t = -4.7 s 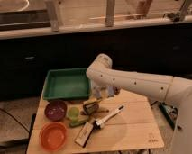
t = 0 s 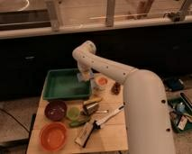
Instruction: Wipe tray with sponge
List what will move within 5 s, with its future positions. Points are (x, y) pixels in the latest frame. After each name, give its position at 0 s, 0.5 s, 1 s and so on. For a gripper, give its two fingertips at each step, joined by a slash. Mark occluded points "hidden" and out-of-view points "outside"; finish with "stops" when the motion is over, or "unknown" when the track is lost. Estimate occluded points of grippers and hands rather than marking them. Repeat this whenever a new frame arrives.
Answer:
tan sponge: (86, 76) (83, 77) (76, 78) (72, 82) (73, 86) (76, 86) (75, 84) (76, 87) (77, 86) (75, 86) (76, 86)
robot's right gripper: (83, 78)/(82, 76) (80, 78)/(79, 76) (71, 80)/(70, 78) (67, 85)/(66, 83) (68, 89)/(67, 87) (72, 88)/(71, 87) (69, 87)/(68, 86) (71, 90)/(70, 89) (72, 88)/(71, 87) (68, 88)/(67, 87) (73, 89)/(72, 88)

